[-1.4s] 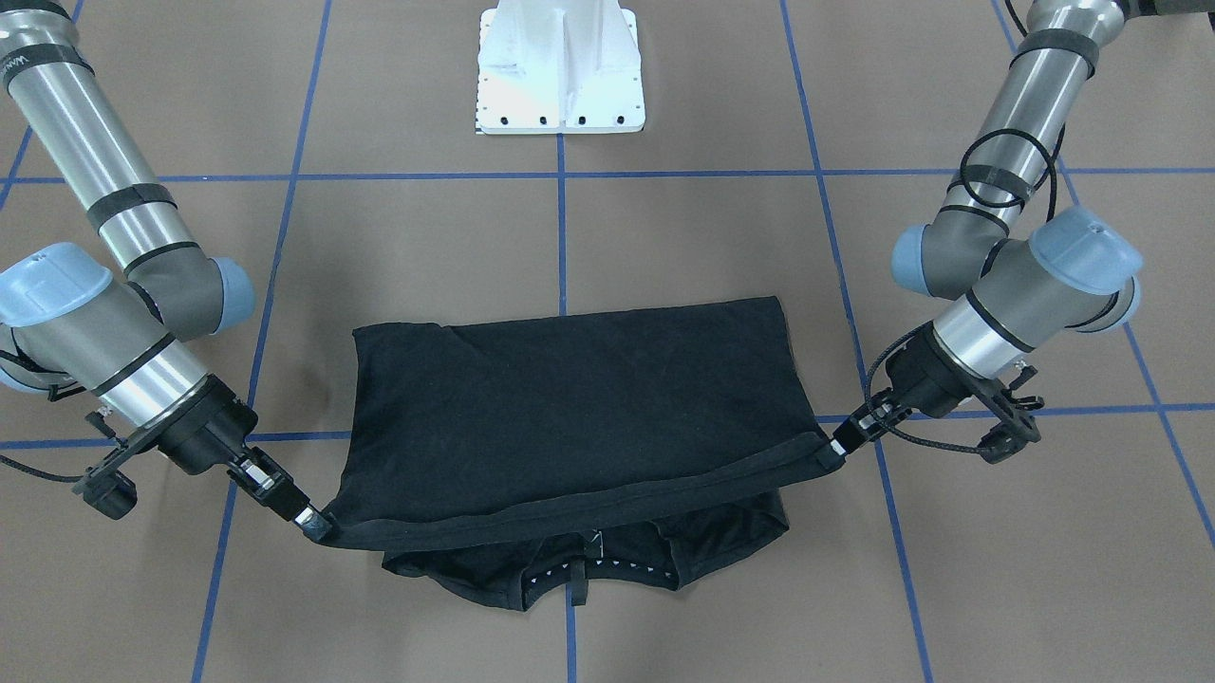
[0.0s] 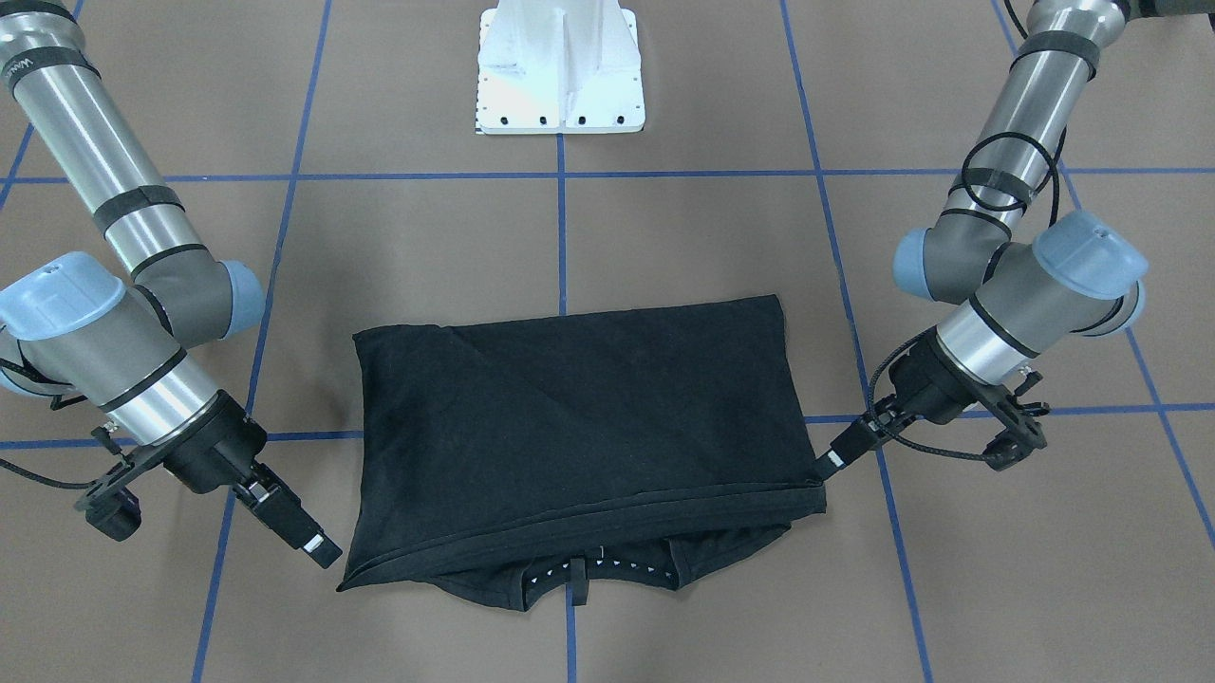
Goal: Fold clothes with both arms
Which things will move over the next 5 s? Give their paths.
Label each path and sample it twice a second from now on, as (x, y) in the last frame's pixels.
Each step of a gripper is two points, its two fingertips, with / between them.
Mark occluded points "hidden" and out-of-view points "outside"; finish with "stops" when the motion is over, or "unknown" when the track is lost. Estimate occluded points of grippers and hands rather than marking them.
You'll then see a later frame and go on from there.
black T-shirt: (577, 442) (577, 442) (577, 442) (577, 442) (577, 442) (577, 442) (577, 442) (577, 440) (575, 435) (574, 430) (580, 383)
robot's left gripper: (833, 464)/(820, 472) (876, 465)/(847, 487) (881, 462)/(852, 484) (876, 450)/(846, 469) stops
robot's right gripper: (332, 559)/(316, 540) (343, 544)/(318, 517) (354, 480)/(322, 453) (380, 421)/(342, 390) (401, 373)/(351, 345) (397, 359)/(339, 346) (420, 346)/(360, 337) (409, 349)/(351, 341) (392, 350)/(370, 347) (385, 316)/(383, 316) (424, 227)/(422, 227)

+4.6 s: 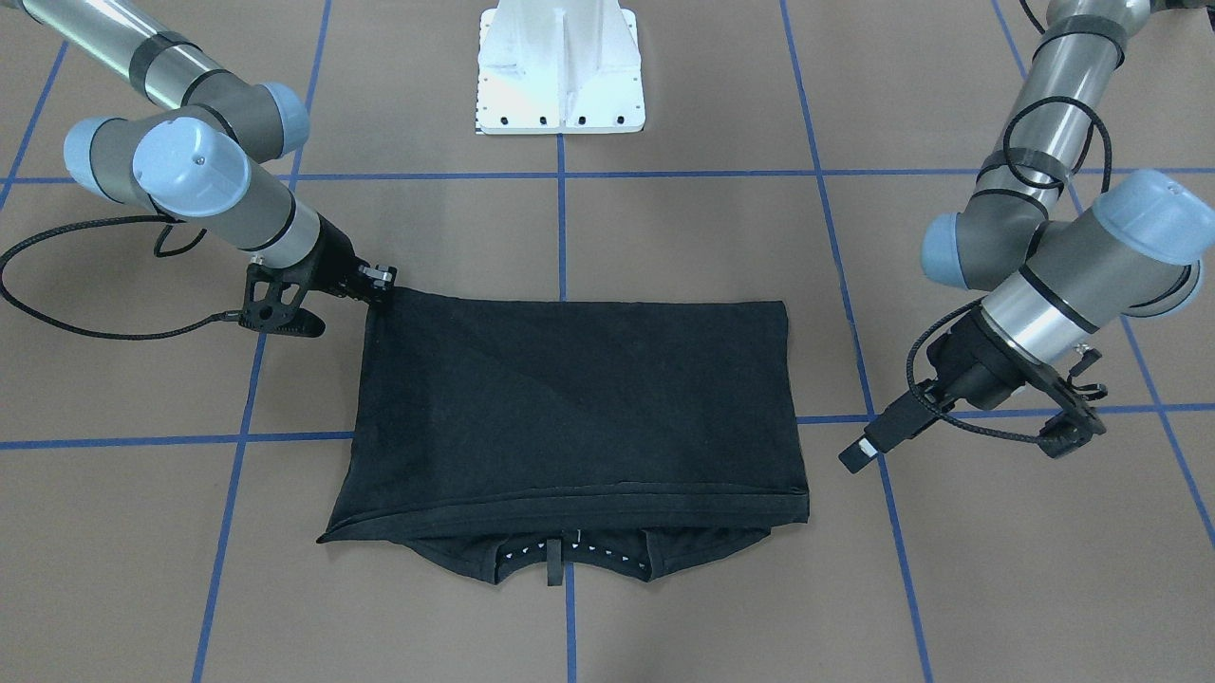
black T-shirt: (573, 429) (581, 375) (589, 321) (591, 307) stops
robot's left gripper: (876, 446)/(847, 464) (876, 445)/(846, 463) (875, 444)/(846, 462) (875, 444)/(845, 461) (872, 442)/(841, 458) (855, 398)/(823, 408) (810, 368)/(773, 379) (832, 365)/(792, 377) (829, 362)/(792, 373) (815, 363)/(786, 371) (814, 362)/(785, 370)
robot's right gripper: (387, 305)/(384, 305) (435, 212)/(432, 212) (530, 115)/(528, 115) (559, 92)/(556, 93) (567, 107)/(527, 114) (528, 162)/(469, 167) (495, 202)/(435, 204) (489, 208)/(430, 210) (480, 218)/(420, 220) (473, 226)/(413, 227) (471, 229)/(411, 229)

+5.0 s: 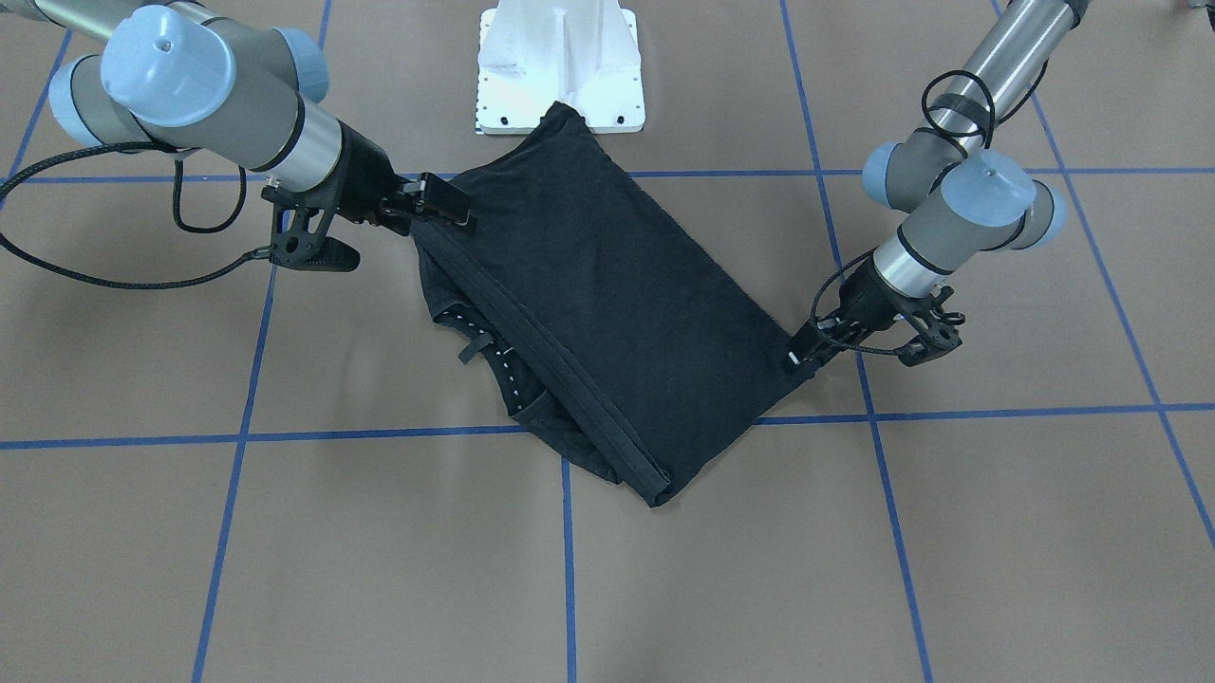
black T-shirt: (592, 305) (592, 305) (592, 306) (585, 309) (577, 328) (568, 351) (562, 380) (573, 397) (581, 410) stops
robot's left gripper: (814, 362)/(785, 370) (808, 365)/(786, 371) (789, 369)/(788, 369) (760, 392)/(759, 393) (722, 450)/(720, 450) (660, 508)/(659, 508) (676, 557)/(675, 558) (698, 573)/(688, 578) (742, 565)/(685, 581) (808, 504)/(752, 511) (854, 486)/(800, 488)
robot's right gripper: (471, 229)/(411, 229) (468, 233)/(408, 233) (466, 233)/(407, 233) (465, 232)/(405, 232) (461, 234)/(401, 234) (453, 238)/(393, 237) (448, 241)/(389, 240) (446, 243)/(386, 242) (458, 257)/(398, 256) (511, 245)/(451, 249) (529, 233)/(467, 237)

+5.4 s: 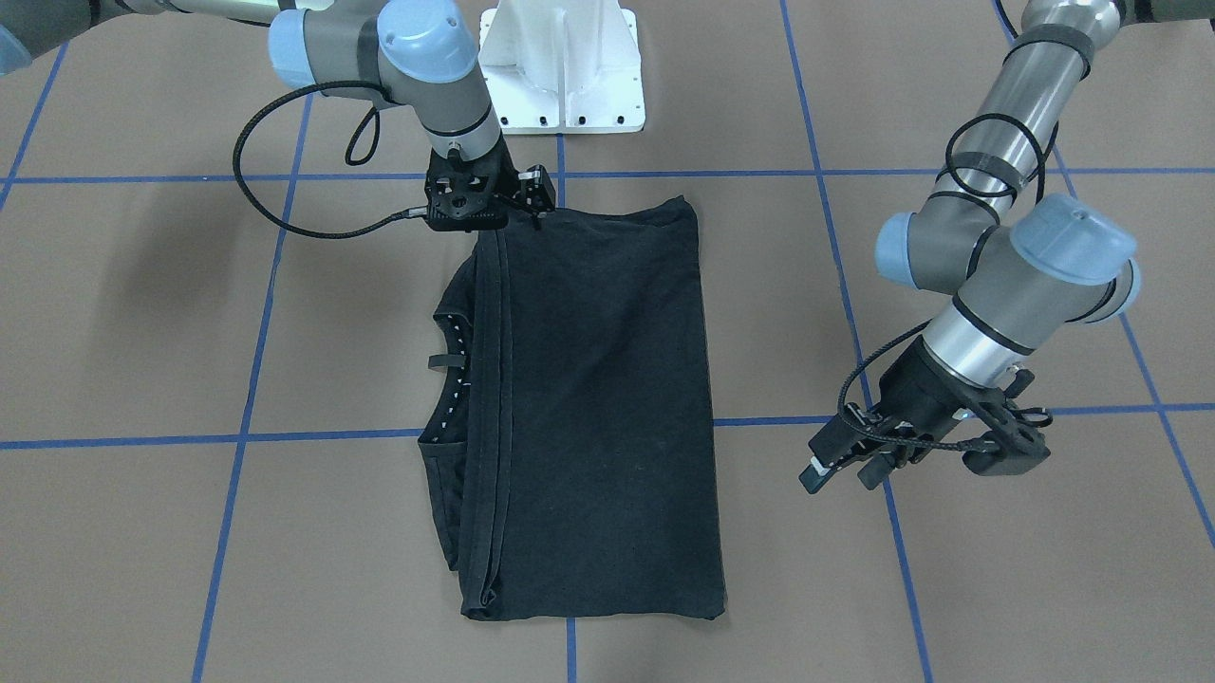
robot's right gripper: (535, 225)/(473, 227) (517, 225)/(478, 227) (513, 224)/(486, 227) (508, 231)/(482, 233) (499, 241)/(471, 243) (488, 250)/(460, 253) (496, 242)/(464, 245) (512, 222)/(475, 227) (492, 235)/(467, 237) (482, 240)/(457, 243) (455, 251)/(430, 253)

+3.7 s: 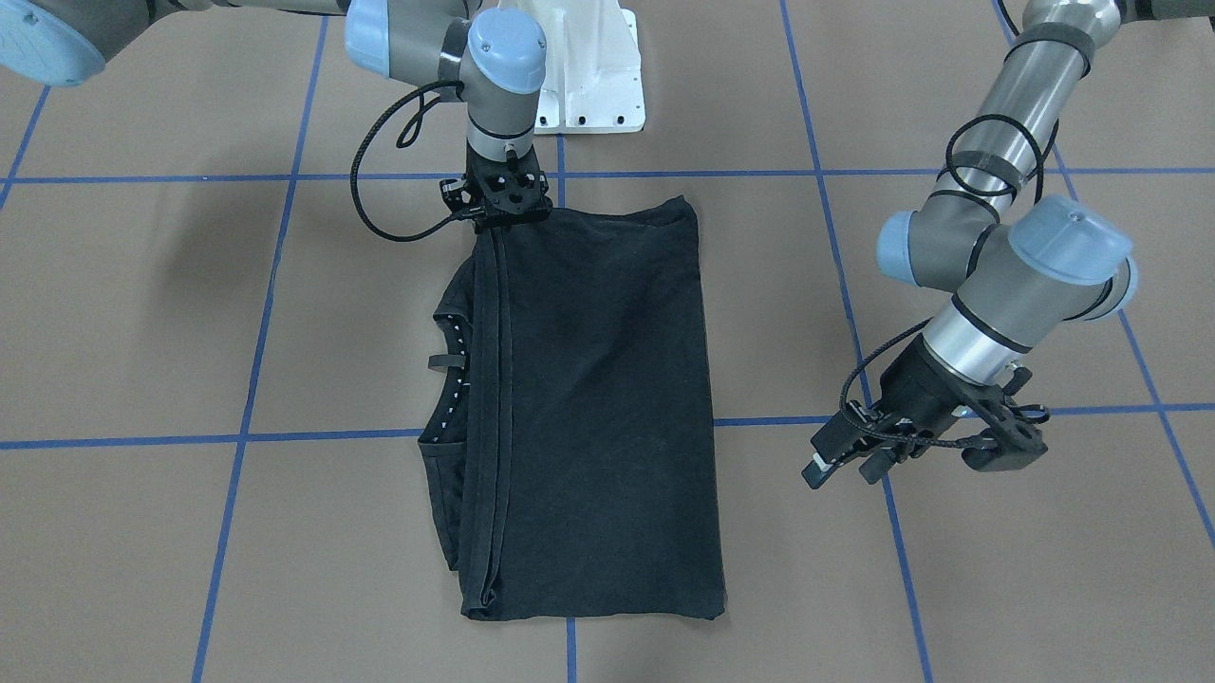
robot's right gripper: (506, 225)/(473, 229) (486, 237)/(461, 240) (471, 246)/(445, 248) (444, 247)/(418, 249) (457, 239)/(425, 242) (498, 252)/(469, 256) (497, 268)/(468, 272) (476, 284)/(447, 289) (438, 293)/(409, 297) (433, 283)/(402, 288) (473, 288)/(443, 294)

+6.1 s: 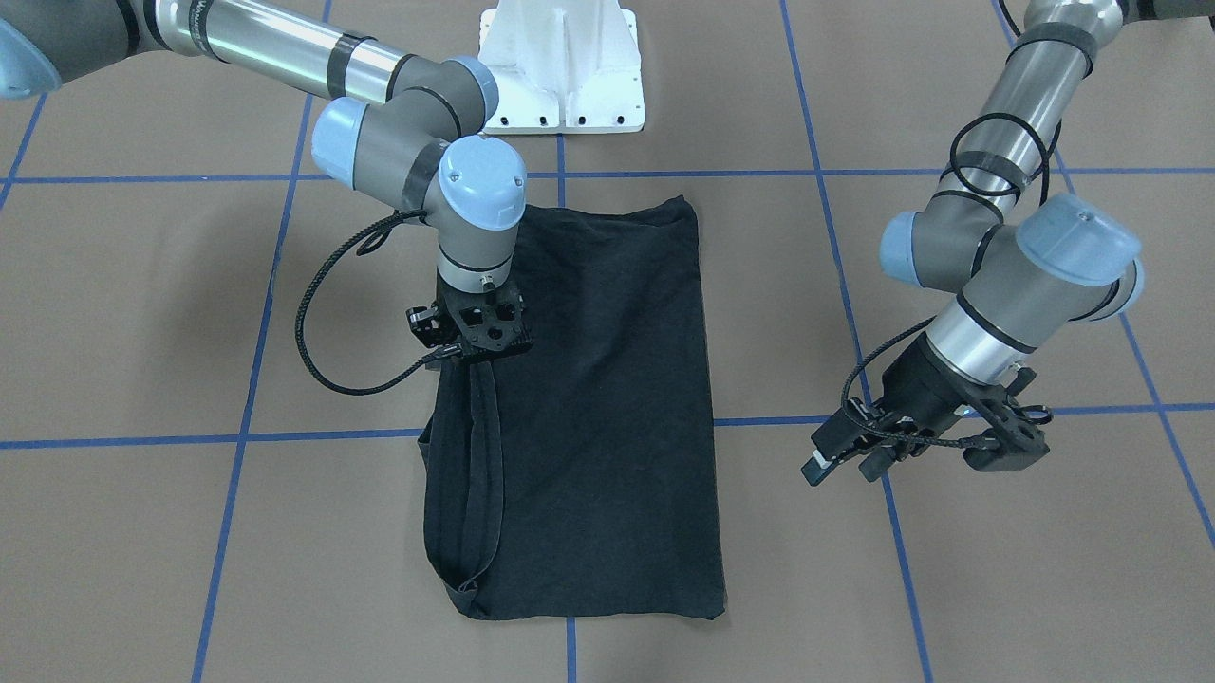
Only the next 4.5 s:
robot's left gripper: (863, 476)/(810, 479) (862, 476)/(809, 478) (862, 476)/(809, 478) (856, 470)/(803, 470) (851, 450)/(797, 443) (849, 434)/(796, 426) (853, 426)/(801, 418) (863, 415)/(813, 407) stops
robot's right gripper: (479, 345)/(448, 351) (440, 359)/(408, 365) (391, 355)/(354, 363) (418, 307)/(374, 318) (486, 284)/(441, 293) (496, 273)/(450, 280) (525, 259)/(473, 261) (539, 234)/(492, 233) (520, 222)/(475, 223) (524, 214)/(479, 214)

